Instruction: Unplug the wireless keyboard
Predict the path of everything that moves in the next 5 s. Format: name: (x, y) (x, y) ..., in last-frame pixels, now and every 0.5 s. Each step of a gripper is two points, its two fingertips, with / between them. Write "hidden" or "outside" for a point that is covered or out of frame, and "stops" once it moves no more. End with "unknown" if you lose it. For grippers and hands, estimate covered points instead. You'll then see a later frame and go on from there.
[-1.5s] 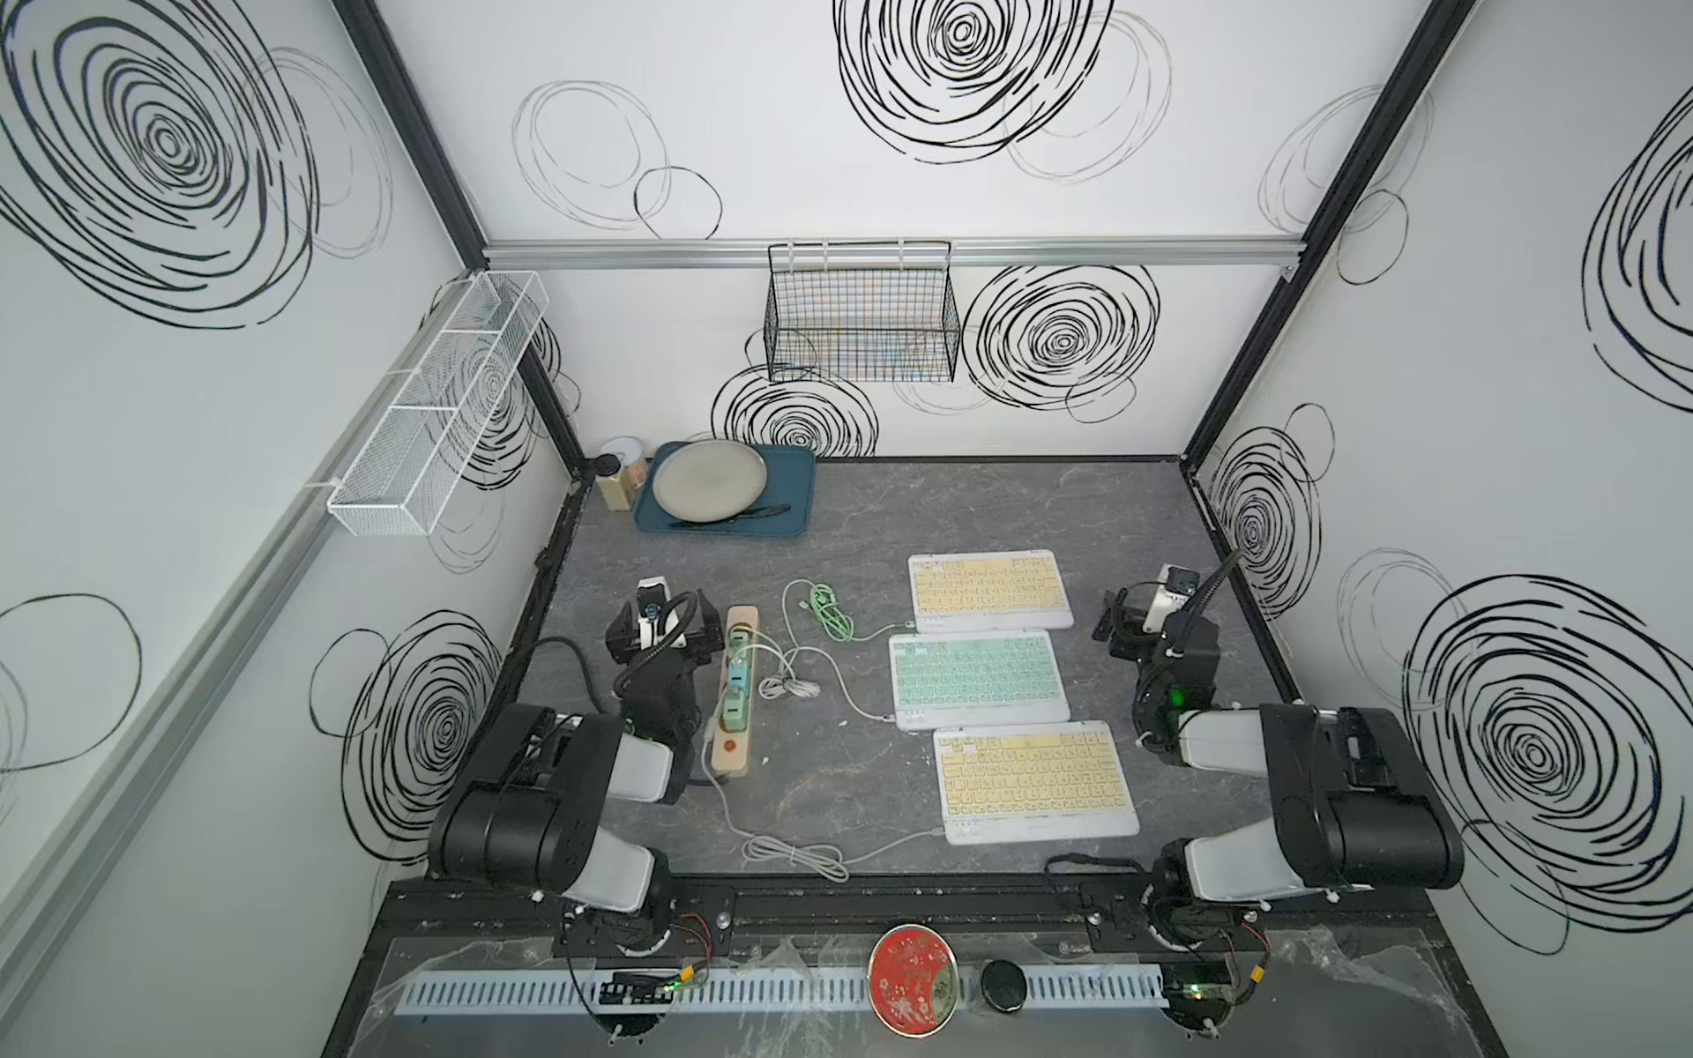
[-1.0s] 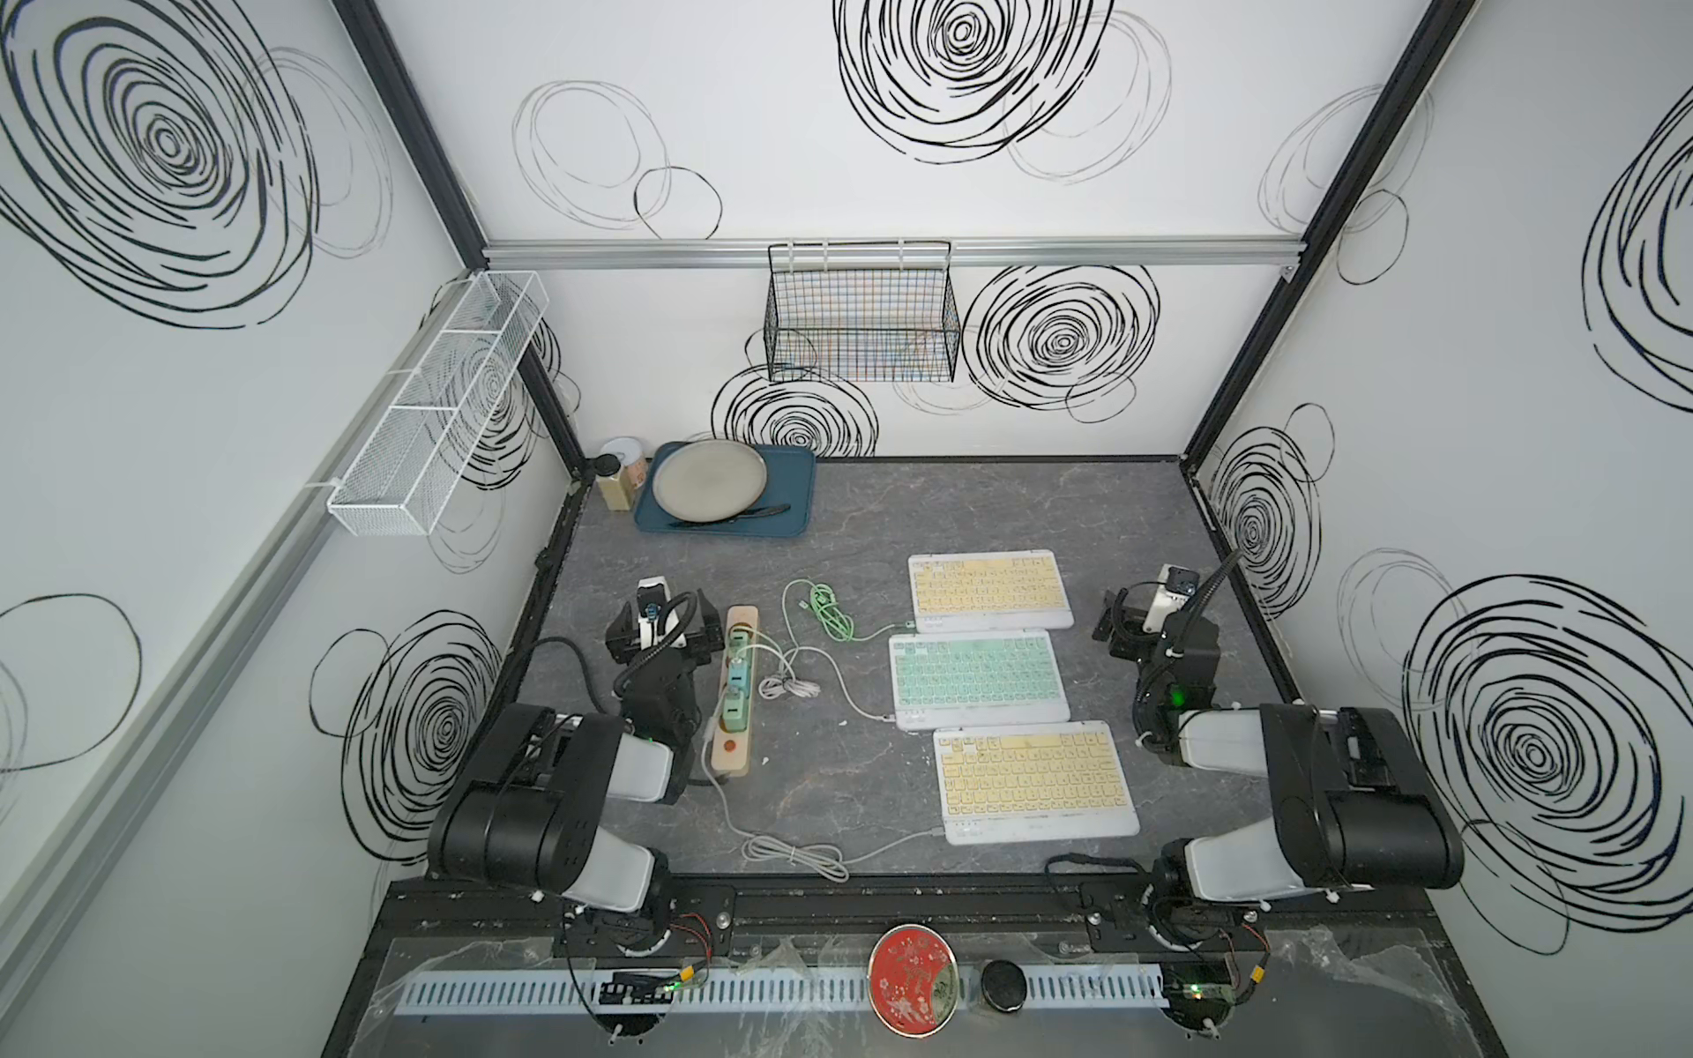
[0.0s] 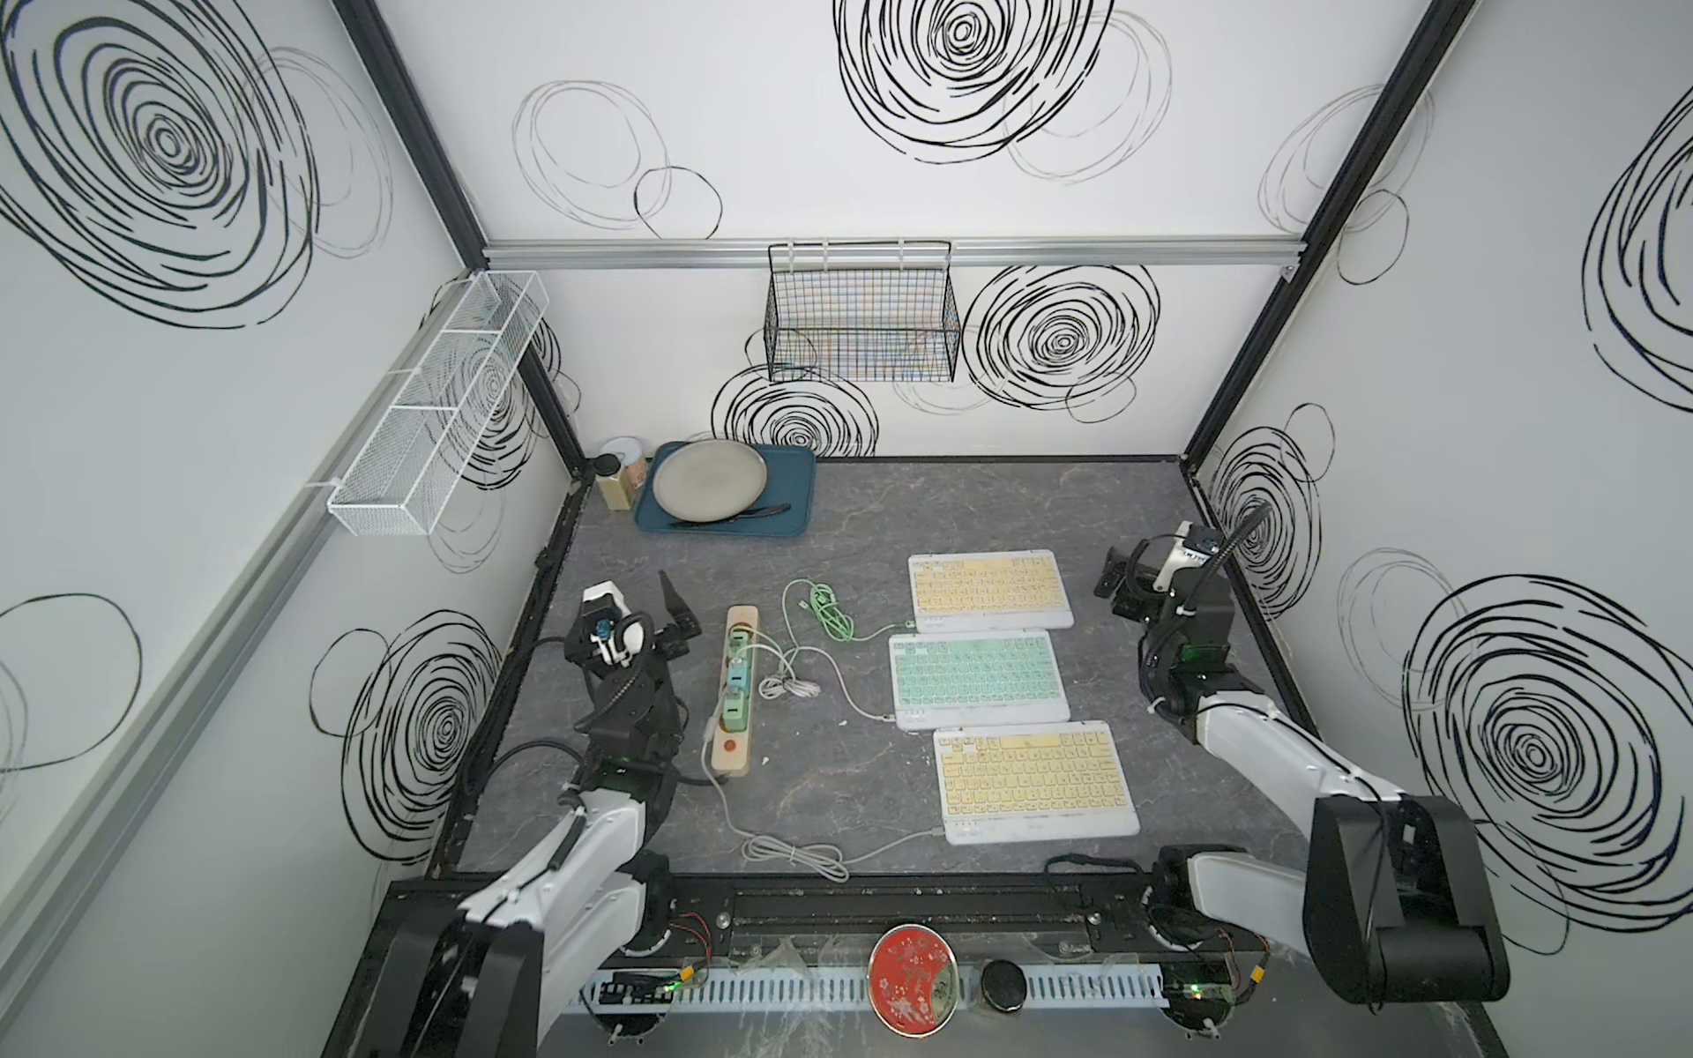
yellow keyboard: (1034, 780) (1034, 780) (1034, 780) (1034, 780) (1034, 780) (1034, 780) (1032, 781) (1028, 784) (1024, 787) (1013, 790) (994, 795)
left gripper: (585, 598)/(661, 571) (638, 595)/(706, 577) (690, 593)/(750, 583) (797, 632)/(848, 630) (860, 653)/(902, 665) (906, 700)/(935, 720) (919, 767)/(924, 810) (929, 761)/(933, 806) (939, 755)/(942, 801) (938, 753)/(941, 800) (921, 758)/(925, 804)
right gripper: (1098, 587)/(1140, 540) (1097, 596)/(1122, 554) (1095, 604)/(1104, 568) (1087, 632)/(1090, 599) (1083, 658)/(1090, 628) (1091, 684)/(1115, 657) (1082, 689)/(1111, 662) (1070, 700)/(1098, 671) (1058, 710)/(1085, 680) (1046, 721)/(1071, 688) (1035, 732)/(1058, 697)

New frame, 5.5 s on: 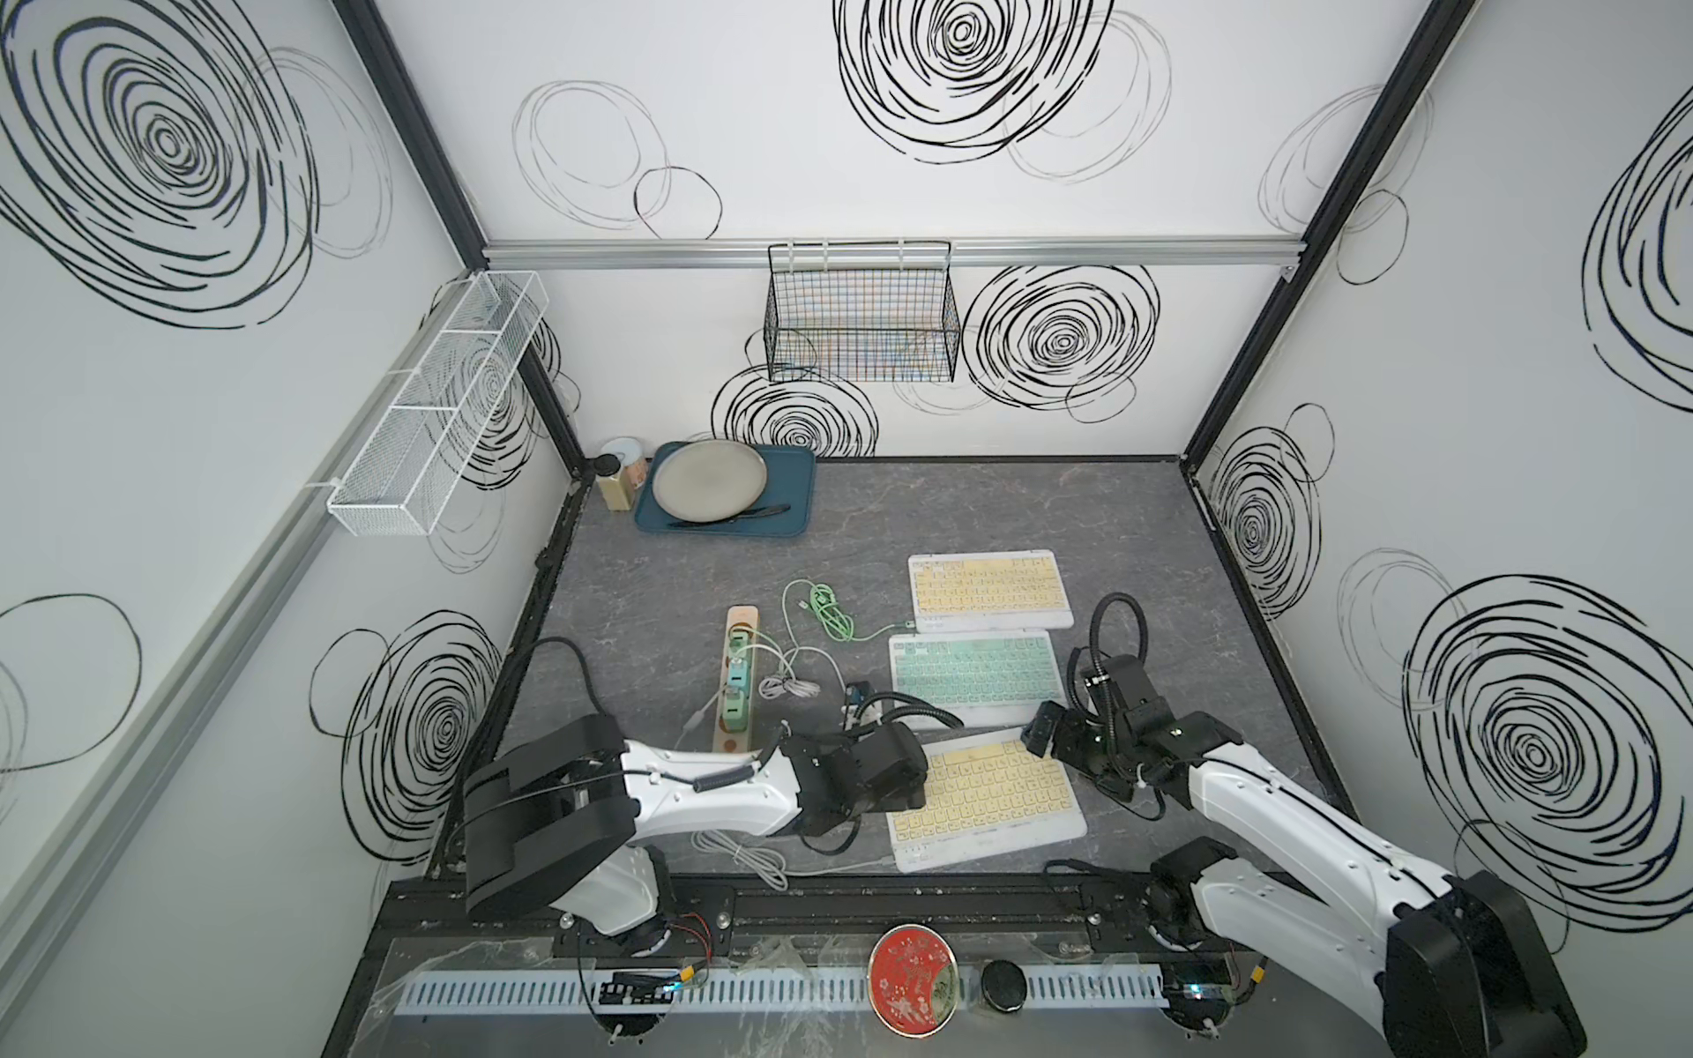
yellow keyboard: (979, 799) (973, 786) (947, 759) (941, 759) (940, 756) (941, 758) (940, 755) (941, 751) (952, 755) stops
bundled white cable: (751, 857) (737, 844) (717, 817) (707, 810) (704, 807) (704, 807) (704, 807) (705, 805) (715, 802) stops
left gripper: (915, 759)/(920, 804) (923, 728)/(931, 767) (910, 690)/(915, 725) (906, 694)/(909, 728) (897, 703)/(898, 740) (890, 714)/(888, 754) (898, 714)/(898, 754) (904, 714)/(904, 754) (908, 715)/(906, 756) (913, 717)/(907, 759) (913, 726)/(905, 771)
right gripper: (1024, 741)/(1045, 704) (1007, 734)/(1036, 699) (992, 714)/(1029, 688) (995, 716)/(1035, 696) (1002, 716)/(1041, 696) (1001, 720)/(1039, 693) (991, 714)/(1030, 687) (990, 704)/(1031, 682) (1003, 708)/(1042, 685) (1021, 725)/(1055, 693) (1015, 722)/(1051, 694)

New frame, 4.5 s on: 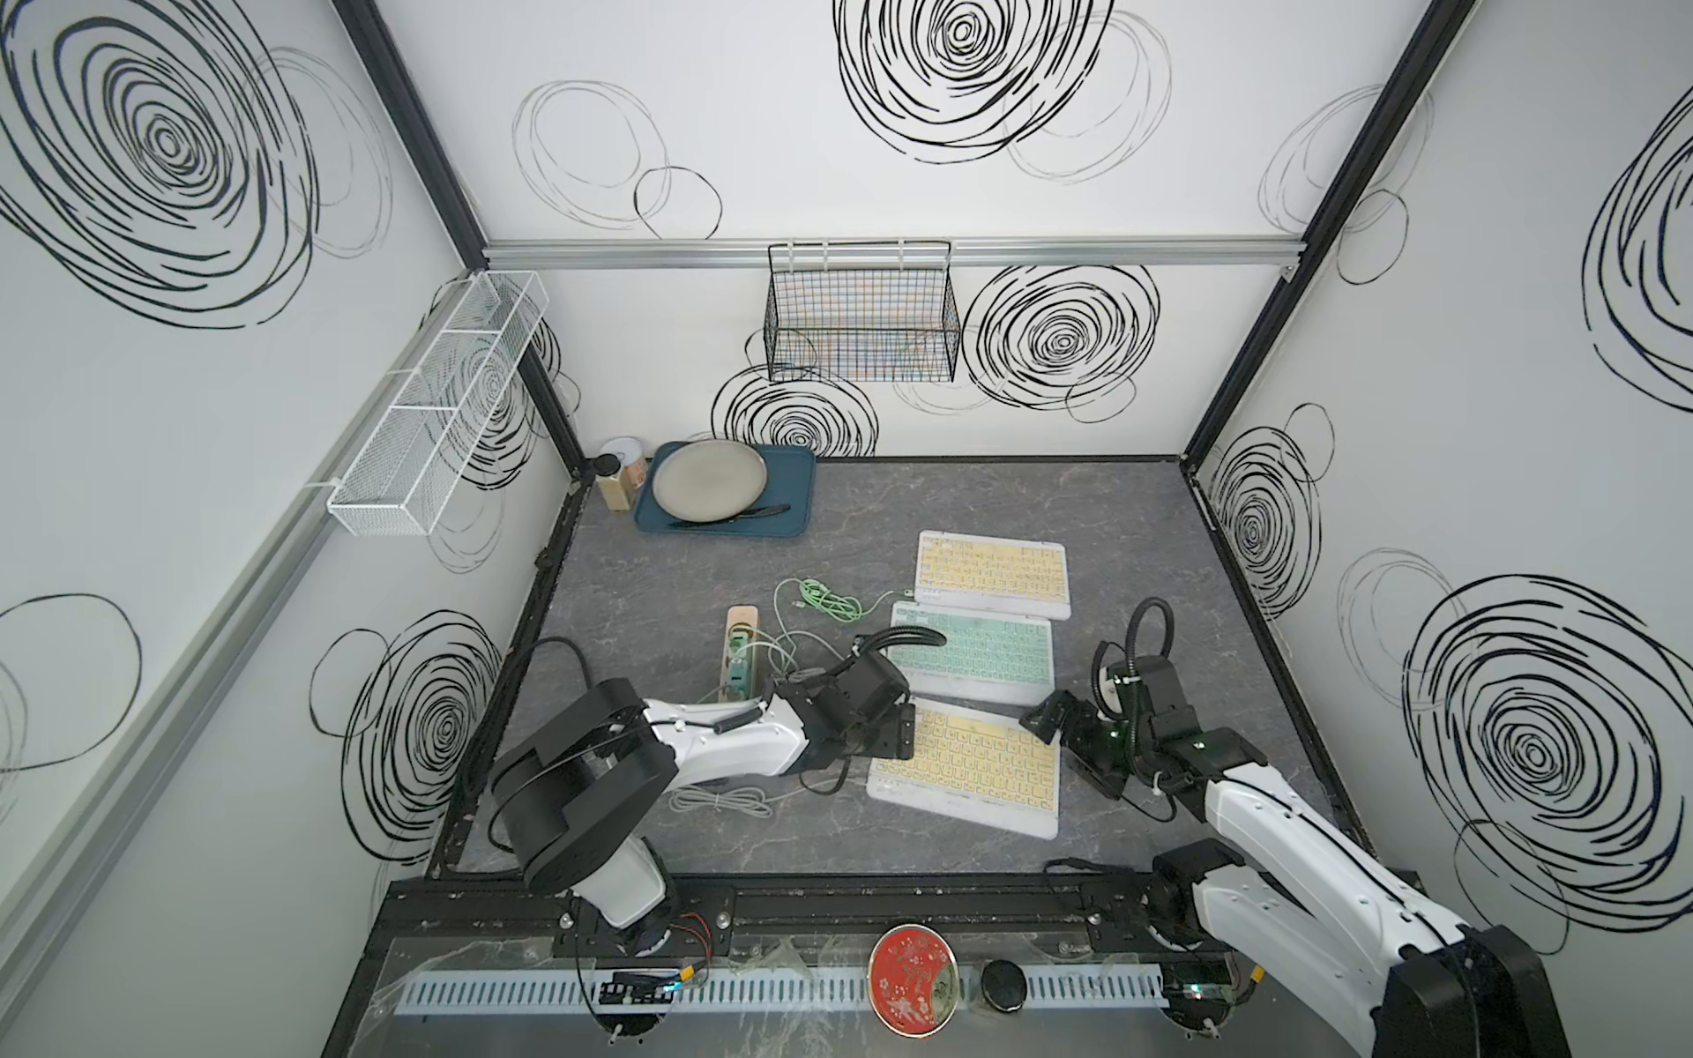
left gripper: (913, 717)/(907, 759) (913, 726)/(905, 771) (913, 734)/(902, 782) (913, 743)/(899, 793) (929, 721)/(909, 774) (946, 699)/(919, 755) (963, 677)/(928, 735) (932, 713)/(909, 763) (913, 730)/(907, 778) (928, 743)/(923, 786) (927, 737)/(922, 780)
right gripper: (1021, 725)/(1055, 693) (1015, 722)/(1051, 694) (1009, 719)/(1047, 695) (1003, 717)/(1042, 696) (1011, 726)/(1049, 702) (1020, 736)/(1056, 708) (1029, 746)/(1063, 714) (1010, 770)/(1044, 738) (1029, 751)/(1055, 719) (1020, 760)/(1049, 728) (1019, 738)/(1054, 717)

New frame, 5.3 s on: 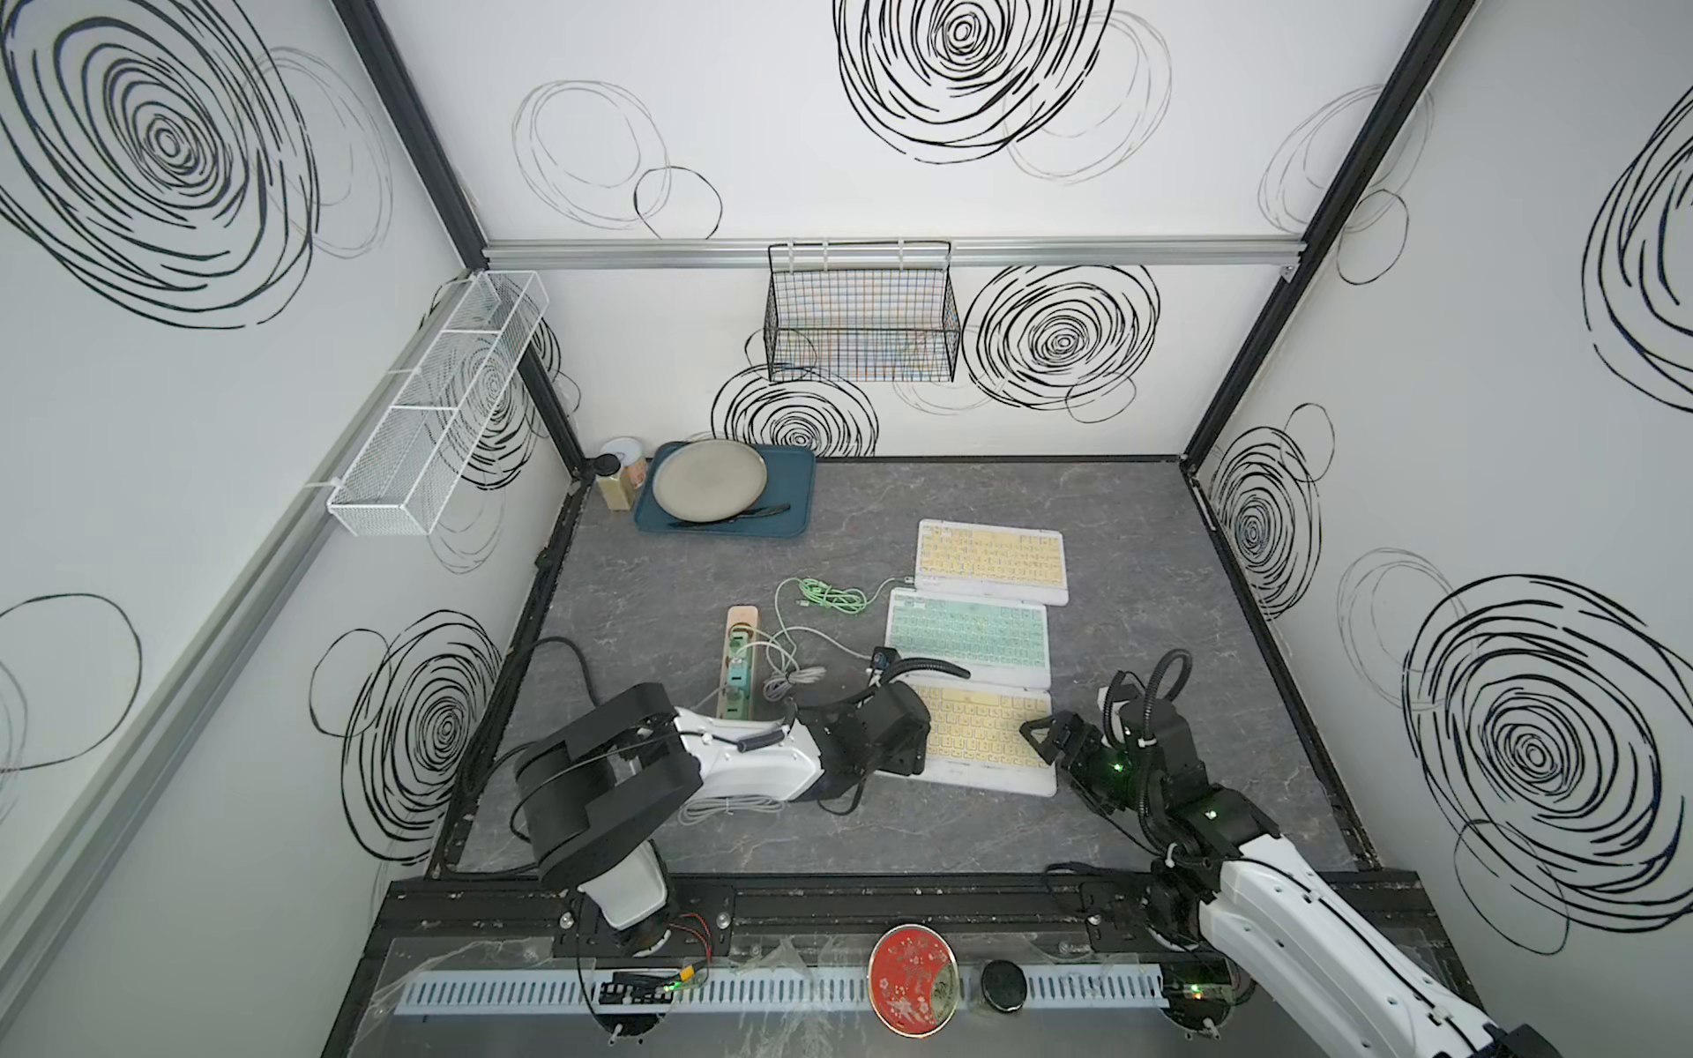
yellow keyboard: (966, 735) (958, 735) (987, 741) (985, 734) (983, 727) (977, 722) (964, 721) (983, 726) (1002, 732) stops
bundled white cable: (735, 796) (730, 791) (749, 791) (750, 791) (750, 791) (749, 789) (741, 783) (757, 786) (773, 789) stops
left gripper: (923, 735)/(918, 775) (920, 733)/(913, 772) (950, 783)/(931, 825) (948, 762)/(933, 804) (946, 741)/(935, 784) (942, 724)/(934, 766) (937, 722)/(927, 761) (952, 719)/(944, 758) (967, 716)/(961, 756) (976, 711)/(970, 750) (975, 702)/(969, 739)
right gripper: (1019, 727)/(1058, 714) (1016, 722)/(1058, 712) (1024, 709)/(1063, 690) (1024, 708)/(1060, 687) (1024, 707)/(1056, 683) (1022, 706)/(1053, 680) (1020, 704)/(1060, 683) (1042, 706)/(1082, 685) (1064, 708)/(1103, 687) (1071, 712)/(1106, 687) (1055, 718)/(1081, 686)

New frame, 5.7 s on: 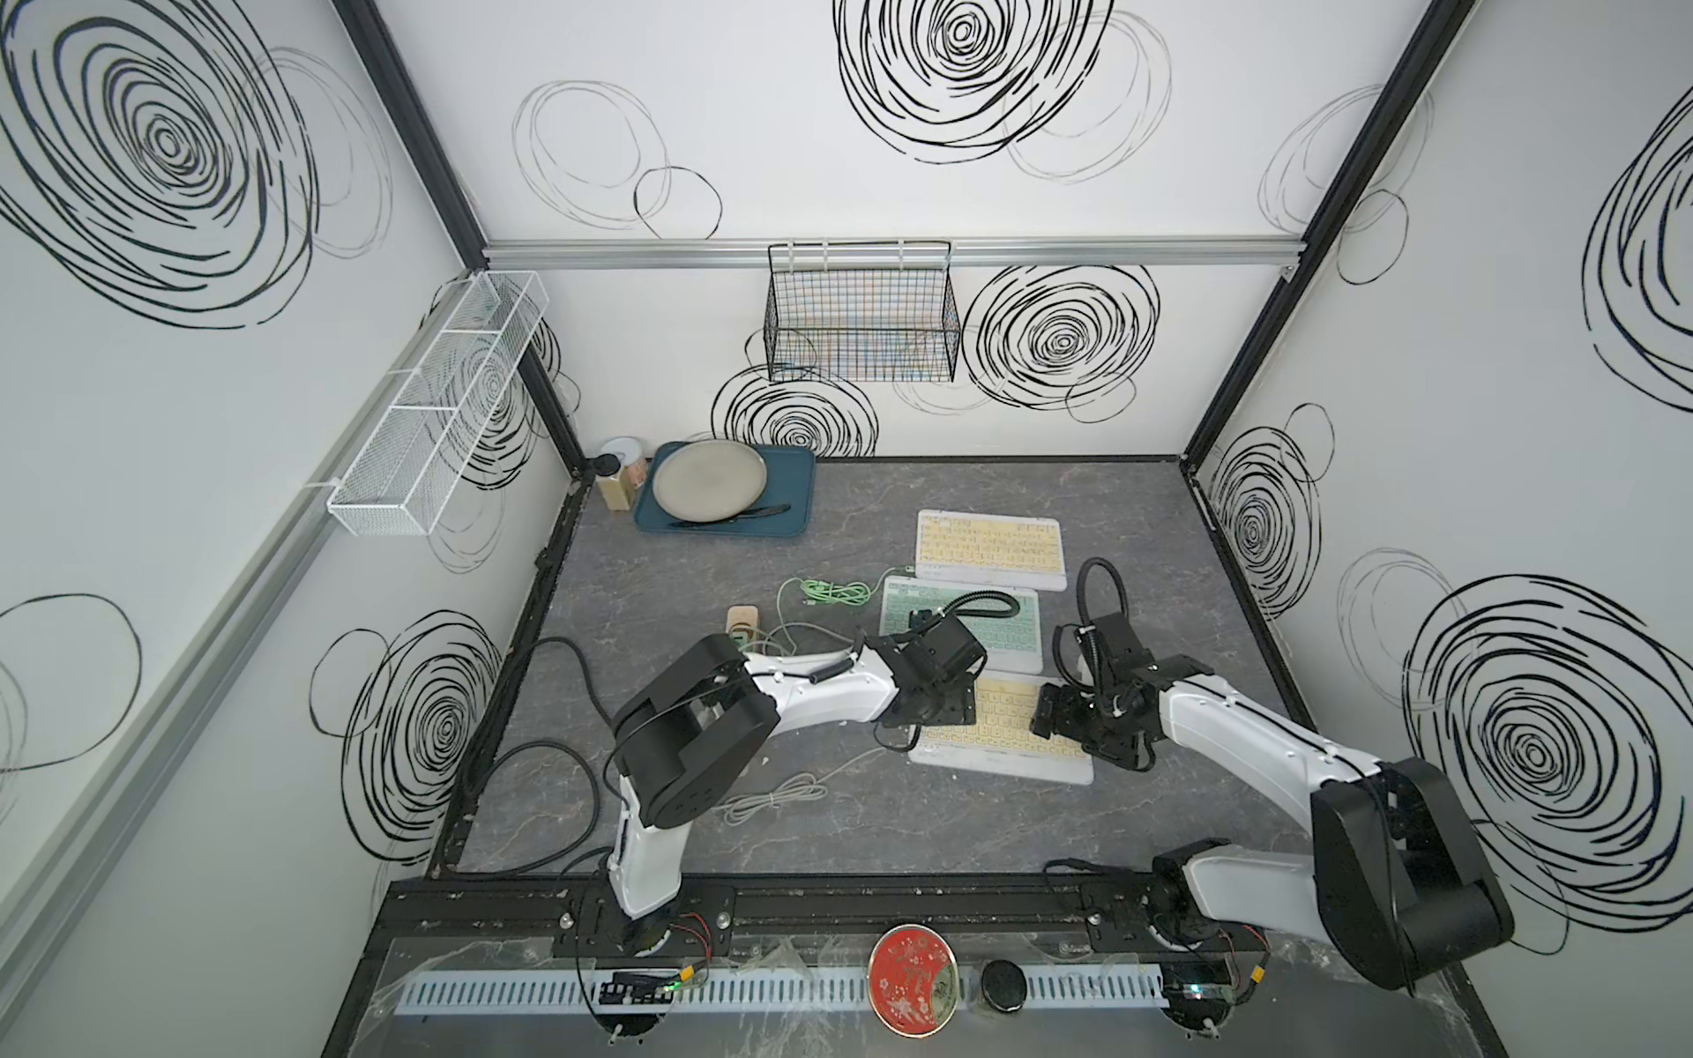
yellow keyboard: (1003, 722) (963, 714) (959, 711) (955, 708) (950, 701) (948, 689) (951, 679) (954, 670) stops
bundled white cable: (778, 788) (751, 775) (749, 775) (747, 775) (745, 775) (744, 775) (747, 774) stops
left gripper: (973, 690)/(968, 725) (947, 685)/(944, 717) (942, 684)/(939, 716) (937, 683)/(934, 715) (932, 680)/(929, 712) stops
right gripper: (1034, 727)/(1045, 685) (1005, 712)/(1040, 680) (1007, 703)/(1045, 679) (1009, 695)/(1050, 678) (1013, 685)/(1055, 674) (1020, 671)/(1060, 667) (1028, 659)/(1065, 663) (1035, 646)/(1070, 652) (1038, 631)/(1069, 634) (1033, 628)/(1064, 626) (1025, 621)/(1059, 618)

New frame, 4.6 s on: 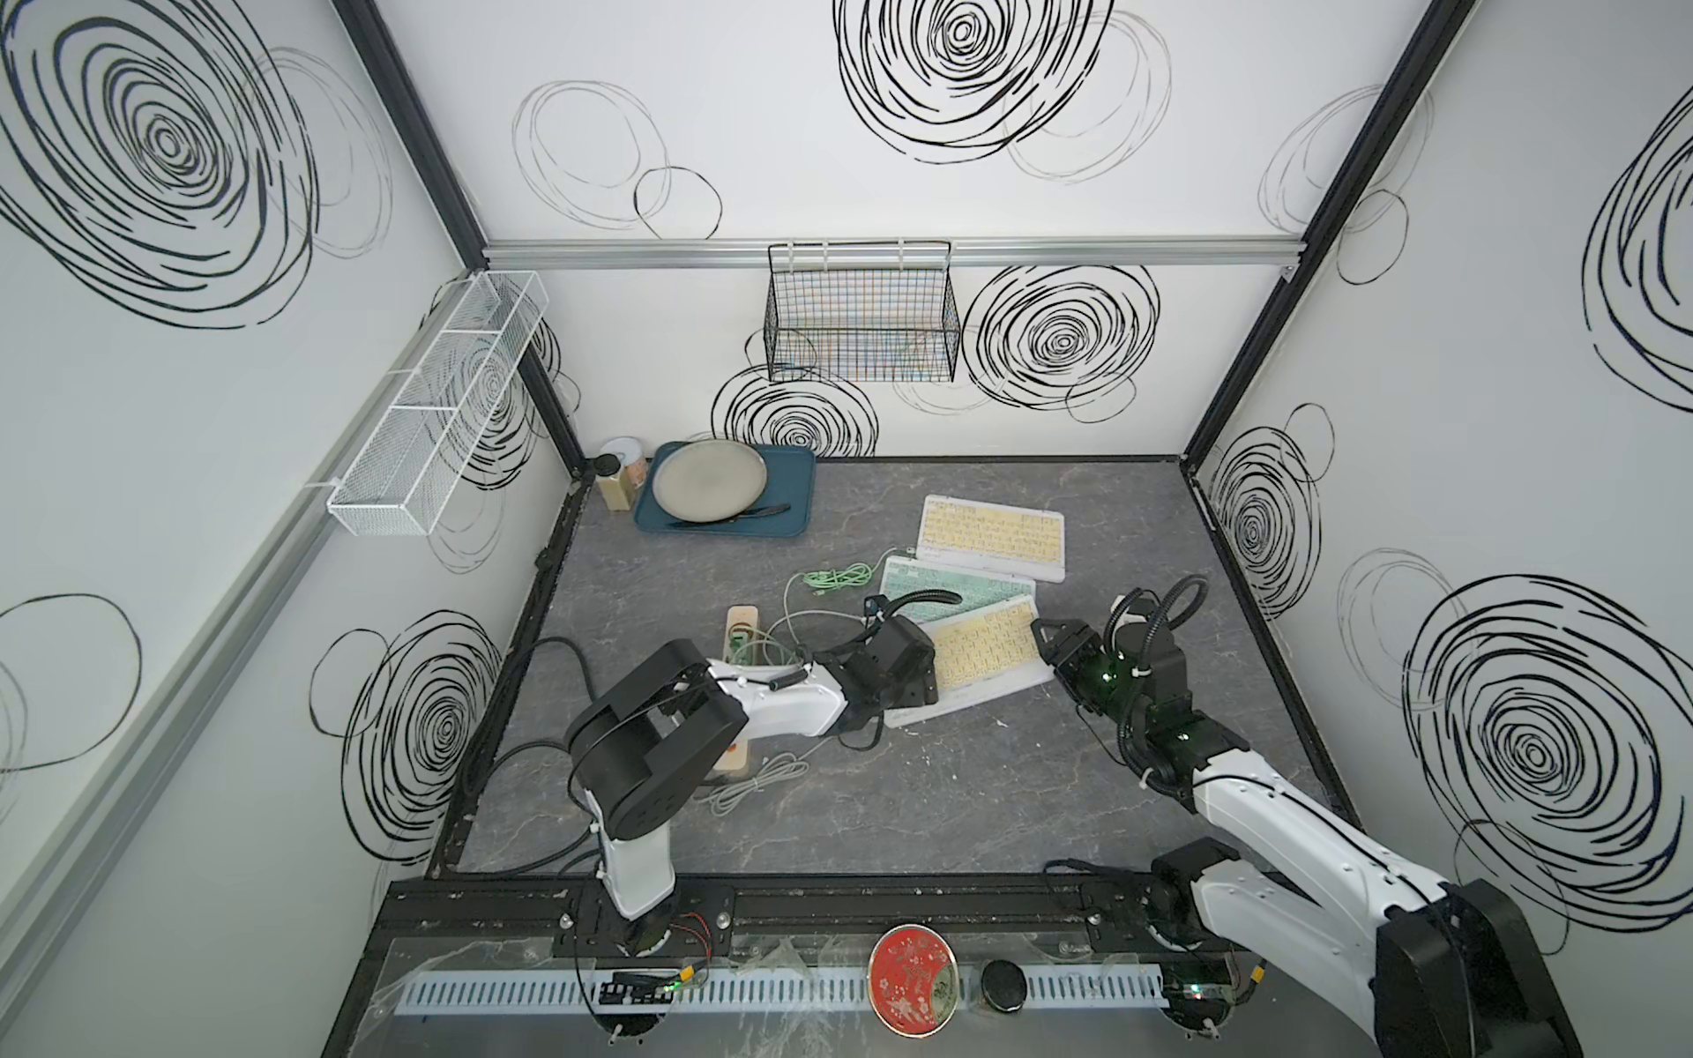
yellow keyboard: (958, 664) (955, 661) (955, 664) (951, 662) (933, 679) (912, 702) (907, 706) (907, 706) (936, 706) (972, 708) (984, 712)
left gripper: (928, 669)/(934, 704) (926, 669)/(931, 704) (926, 669)/(928, 706) (924, 663)/(931, 700) (923, 661)/(924, 705) (923, 661)/(915, 713) (893, 660)/(893, 718) (856, 659)/(869, 723) (861, 696)/(874, 749) (884, 736)/(891, 778) (892, 743)/(894, 788)
right gripper: (1032, 627)/(1063, 624) (1024, 619)/(1058, 616) (1034, 640)/(1069, 640) (1037, 642)/(1071, 647) (1021, 658)/(1060, 654) (1001, 676)/(1045, 662) (955, 697)/(982, 672) (902, 719)/(906, 681) (922, 726)/(919, 684) (971, 725)/(972, 682) (987, 725)/(989, 680)

